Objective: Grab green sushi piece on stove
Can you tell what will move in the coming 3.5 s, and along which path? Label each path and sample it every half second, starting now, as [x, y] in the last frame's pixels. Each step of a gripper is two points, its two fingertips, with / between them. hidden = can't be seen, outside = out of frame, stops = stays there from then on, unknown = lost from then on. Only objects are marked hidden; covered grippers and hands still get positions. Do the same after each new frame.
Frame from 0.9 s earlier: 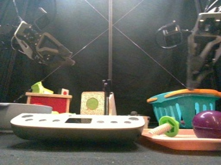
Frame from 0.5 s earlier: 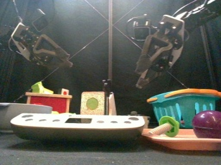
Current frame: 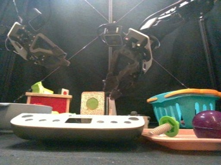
sushi block with green circle: [93, 105] [93, 105] [93, 105] [92, 105] [91, 105] [90, 104] [89, 104] [88, 104]
right gripper: [106, 91]/[112, 99] [99, 94]/[108, 102] [98, 92]/[108, 102] [97, 94]/[107, 104] [94, 97]/[107, 105] [93, 97]/[106, 105] [95, 96]/[107, 105] [97, 96]/[107, 106]

